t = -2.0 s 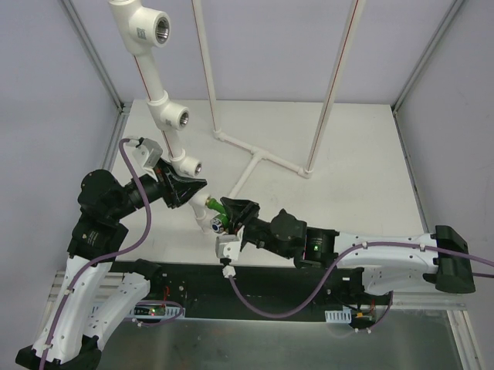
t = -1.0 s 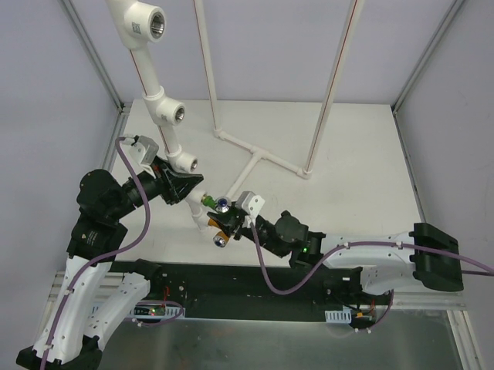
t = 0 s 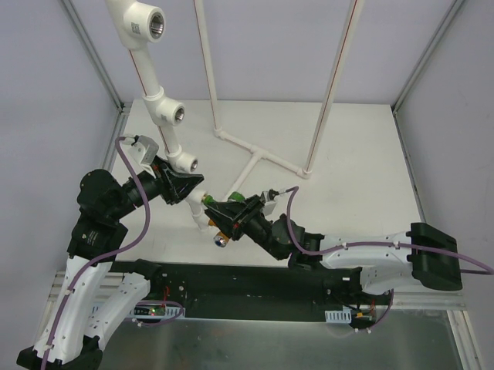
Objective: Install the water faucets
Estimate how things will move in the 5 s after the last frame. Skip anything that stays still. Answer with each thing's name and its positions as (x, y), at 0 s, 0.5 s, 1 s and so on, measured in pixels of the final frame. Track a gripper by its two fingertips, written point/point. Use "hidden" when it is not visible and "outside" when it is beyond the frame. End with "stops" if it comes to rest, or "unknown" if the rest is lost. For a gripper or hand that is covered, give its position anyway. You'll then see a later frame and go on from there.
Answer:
green faucet: (224, 205) (233, 214) (250, 203) (261, 195) (273, 187) (276, 184) (269, 196) (248, 229) (228, 238) (210, 233) (205, 227)
white pipe frame with threaded sockets: (200, 103) (203, 105) (205, 106) (206, 106) stops
orange faucet: (222, 233) (225, 234) (228, 234) (230, 235) (232, 236) (233, 237) (233, 237) (233, 237) hidden hidden (233, 237)
robot's left gripper: (198, 169)/(205, 176) (202, 172)/(208, 179) (203, 173)/(209, 181) (203, 173)/(209, 181) (197, 186)/(206, 196) (192, 188)/(205, 202) (177, 215)/(182, 221) (182, 214)/(188, 226) (198, 200)/(199, 210) (201, 199)/(200, 208) (200, 202)/(200, 205)
robot's right gripper: (208, 204)/(207, 210) (211, 200)/(204, 219) (214, 209)/(214, 209) (248, 180)/(264, 184) (269, 180)/(292, 177) (265, 185)/(286, 182) (271, 203)/(290, 201) (252, 245)/(252, 233) (227, 253)/(219, 241) (215, 247)/(208, 235) (207, 240)/(202, 226)

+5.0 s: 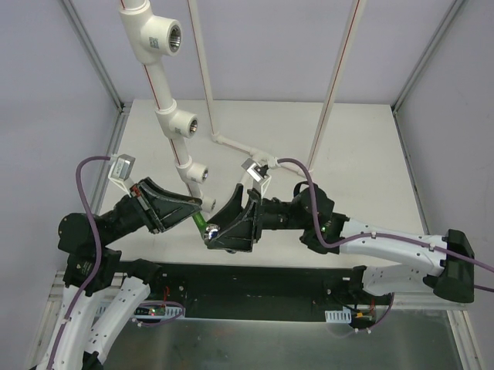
green faucet: (205, 227) (198, 208) (196, 206) (195, 205) (195, 207) (193, 205) (199, 202) (202, 201) stops
robot's left gripper: (200, 202)/(200, 205) (186, 183)/(185, 183) (183, 178)/(180, 178) (184, 180)/(182, 180) (185, 182)/(182, 181) (184, 182)/(181, 182) (188, 184)/(185, 183) (189, 184)/(186, 183) (184, 185)/(180, 184) (185, 185)/(181, 183) (190, 188)/(178, 186)
robot's right gripper: (207, 239)/(203, 225) (203, 239)/(213, 213) (192, 227)/(211, 202) (195, 220)/(218, 195) (180, 213)/(196, 195) (178, 202)/(192, 187) (185, 201)/(198, 186) (186, 201)/(201, 184) (180, 202)/(196, 184) (179, 199)/(188, 189) (192, 202)/(200, 191)

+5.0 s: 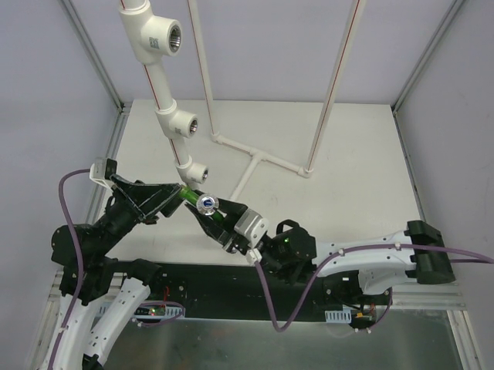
green faucet: (201, 202) (241, 209) (242, 210) (240, 213) (230, 210) (223, 209) (224, 208) (224, 207) stops
white pipe frame with threaded sockets: (209, 107) (209, 107) (209, 107) (205, 103) (206, 101) (208, 100) (208, 100) (208, 100) (208, 100) (208, 100) (209, 96)
orange faucet: (233, 237) (233, 237) (233, 236) (228, 232) (228, 230) stops
robot's left gripper: (189, 187)/(178, 184) (170, 193)/(183, 211) (182, 181)/(202, 196) (196, 170)/(208, 179) (203, 167)/(209, 174) (204, 168)/(210, 175) (204, 169)/(210, 176) (204, 169)/(210, 176) (204, 169)/(210, 176) (204, 169)/(210, 176) (205, 165)/(211, 171)
robot's right gripper: (187, 201)/(195, 190) (236, 214)/(242, 205) (232, 217)/(237, 209) (231, 220)/(235, 212) (222, 215)/(225, 205) (221, 209)/(224, 200) (221, 208)/(224, 199) (221, 206)/(225, 197) (222, 204)/(225, 195) (219, 204)/(223, 194) (219, 199)/(222, 190)

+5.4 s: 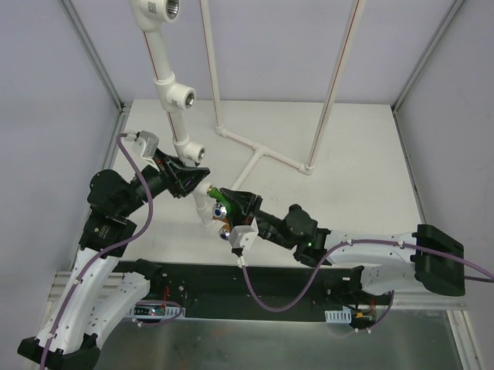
green faucet: (221, 204) (220, 204) (218, 203) (219, 196) (221, 189) (221, 188) (220, 190) (220, 191) (219, 193) (215, 197) (213, 200)
orange faucet: (226, 225) (225, 224) (224, 222) (223, 221) (221, 219) (221, 219) (220, 218) (220, 218) (219, 217) hidden hidden
robot's left gripper: (203, 163)/(210, 169) (203, 161)/(210, 167) (202, 160)/(209, 166) (199, 157)/(207, 162) (198, 155)/(205, 160) (197, 154)/(205, 159) (198, 155)/(206, 159) (199, 155)/(207, 160) (196, 152)/(204, 156) (199, 155)/(207, 160) (201, 158)/(209, 163)
robot's right gripper: (217, 197)/(221, 189) (218, 195)/(219, 189) (216, 196)/(218, 189) (211, 195)/(215, 186) (207, 194)/(213, 188) (209, 190)/(210, 192) (210, 190)/(208, 196) (210, 192)/(208, 198) (204, 201)/(208, 199) (213, 199)/(219, 191) (216, 196)/(220, 189)

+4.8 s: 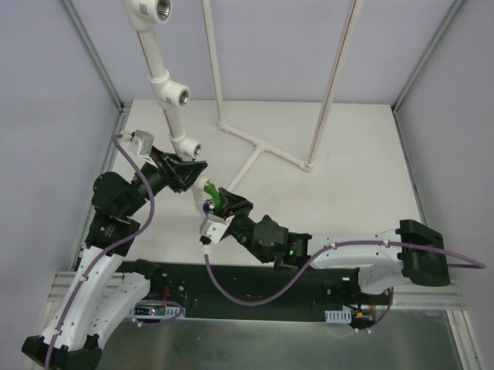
green faucet: (213, 200) (215, 200) (218, 199) (222, 193) (223, 191) (223, 189) (226, 192) (231, 199) (237, 205) (241, 208) (237, 211)
white pipe frame with threaded sockets: (206, 91) (207, 91) (208, 91) (206, 91) (205, 90) (204, 88) (206, 90) (210, 93) (214, 98) stops
orange faucet: hidden hidden (225, 219) (225, 218) (223, 218) (221, 218) (223, 219) (228, 222) (234, 226) stops
robot's left gripper: (201, 157)/(208, 162) (204, 159)/(211, 165) (203, 158)/(210, 163) (202, 157)/(209, 163) (200, 156)/(208, 161) (198, 155)/(206, 159) (200, 157)/(208, 162) (203, 160)/(211, 166) (208, 167)/(215, 174) (208, 168)/(214, 175) (172, 195)/(181, 206)
robot's right gripper: (215, 197)/(219, 190) (219, 197)/(221, 189) (216, 194)/(219, 186) (213, 197)/(218, 188) (209, 195)/(214, 191) (207, 190)/(208, 193) (209, 194)/(207, 200) (214, 195)/(211, 202) (222, 204)/(220, 210) (223, 210)/(221, 217) (228, 231)/(229, 228)

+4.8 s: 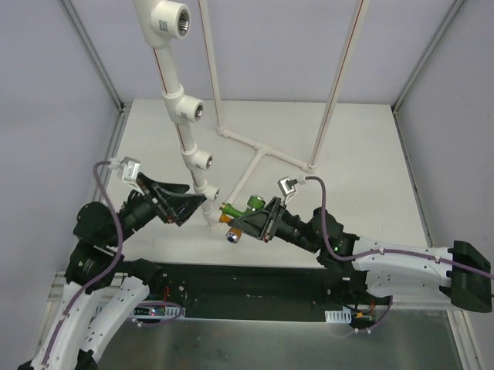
green faucet: (244, 210) (222, 213) (214, 209) (212, 207) (210, 205) (209, 204) (208, 203) (205, 202) stops
robot's left gripper: (190, 184)/(204, 194) (188, 199)/(188, 202) (187, 195)/(184, 199) (187, 195)/(184, 200) (188, 194)/(186, 199) (187, 192)/(186, 198) (189, 189)/(189, 194) (189, 189)/(189, 190) (182, 187)/(182, 188) stops
robot's right gripper: (229, 221)/(229, 222) (209, 229)/(209, 224) (196, 224)/(196, 218) (193, 216)/(193, 211) (190, 215)/(191, 210) (189, 216)/(191, 211) (189, 216)/(190, 212) (189, 215)/(190, 211) (195, 204)/(199, 195) (199, 210)/(202, 204) (254, 213)/(275, 216)

